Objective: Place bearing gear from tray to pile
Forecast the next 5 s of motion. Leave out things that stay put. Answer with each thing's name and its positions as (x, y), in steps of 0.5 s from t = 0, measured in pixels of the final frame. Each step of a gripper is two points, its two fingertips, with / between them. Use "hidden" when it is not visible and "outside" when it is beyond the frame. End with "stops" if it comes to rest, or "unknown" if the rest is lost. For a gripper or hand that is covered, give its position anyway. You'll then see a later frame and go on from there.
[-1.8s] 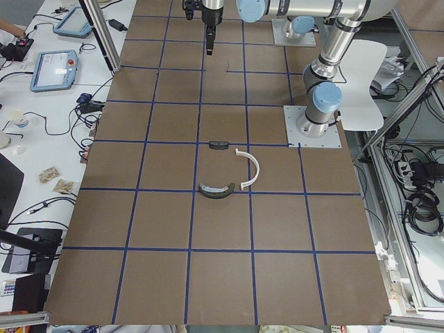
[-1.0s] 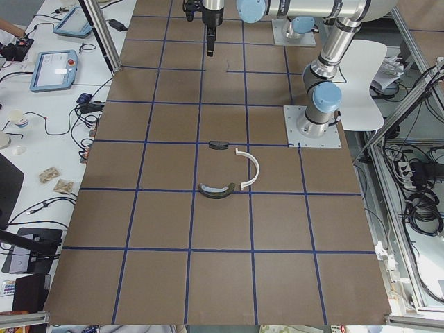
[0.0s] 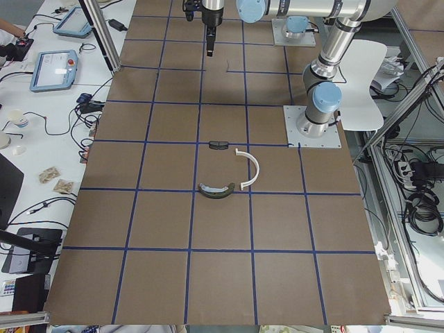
robot's right gripper: outside outside outside outside outside outside outside outside outside outside (186, 17)/(185, 15)

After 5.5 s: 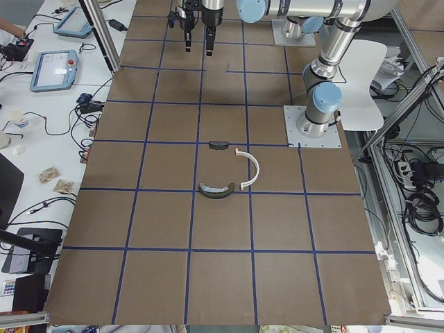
small black bearing gear: (188, 51) (193, 58) (198, 66) (200, 69) (200, 69) (200, 69) (200, 69) (199, 69) (197, 70) (194, 70) (193, 79)
robot's left gripper: (209, 56)/(210, 42) (209, 56)/(210, 42) (209, 57)/(210, 42) (207, 56)/(207, 42) (199, 59)/(197, 45) (197, 63)/(196, 50) (200, 70)/(199, 59) (200, 73)/(200, 63) (199, 72)/(199, 67) (197, 70)/(197, 67) (190, 75)/(190, 72)
robot's right gripper: (188, 47)/(188, 45) (199, 67)/(199, 64) (201, 69)/(201, 64) (195, 34)/(197, 25) (196, 1)/outside outside outside outside outside outside outside

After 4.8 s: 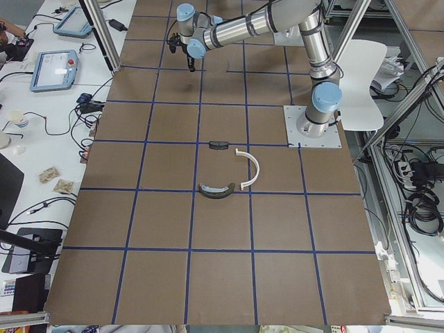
small black bearing gear: (192, 70) (194, 91) (197, 113) (212, 149) (217, 161) (220, 164) (222, 166) stops
robot's left gripper: (193, 71)/(193, 68) (189, 85)/(189, 82) (201, 118)/(201, 114) (218, 146)/(218, 142) (222, 166)/(223, 161) (221, 172)/(222, 162) (210, 159)/(214, 142) (196, 125)/(200, 109) (194, 94)/(195, 80) (196, 80)/(196, 67) (199, 74)/(199, 62)
robot's right gripper: outside outside outside outside (197, 15)/(197, 13) (200, 59)/(200, 56) (198, 65)/(199, 58) (190, 21)/(193, 10) outside outside outside

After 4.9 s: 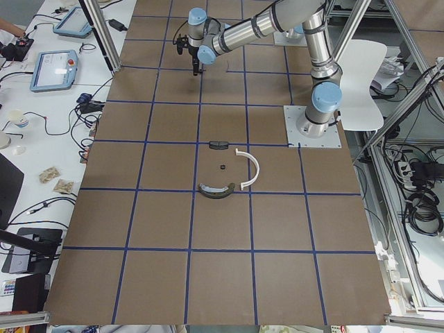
small black bearing gear: (201, 71) (201, 71) (201, 71) (201, 71) (200, 71) (203, 91) (208, 122) (212, 149) (216, 155) (219, 160) (222, 160)
robot's left gripper: (197, 73)/(197, 62) (202, 76)/(203, 64) (201, 74)/(201, 67) (201, 74)/(202, 70) (199, 73)/(199, 70) (196, 89)/(196, 86) (205, 127)/(206, 123) (215, 153)/(215, 149) (218, 159)/(219, 155) (222, 161)/(222, 156) (223, 162)/(224, 155)

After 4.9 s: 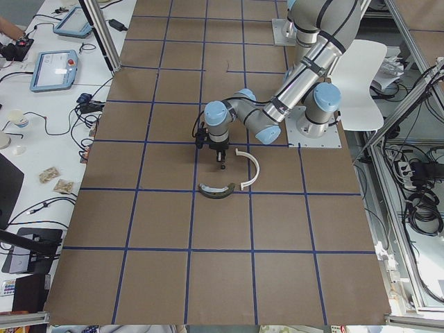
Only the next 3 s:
robot's left gripper: (223, 161)/(224, 156) (213, 157)/(215, 144) (199, 118)/(201, 106) (201, 75)/(201, 61) (207, 59)/(208, 45) (214, 56)/(214, 42) (215, 56)/(215, 42)

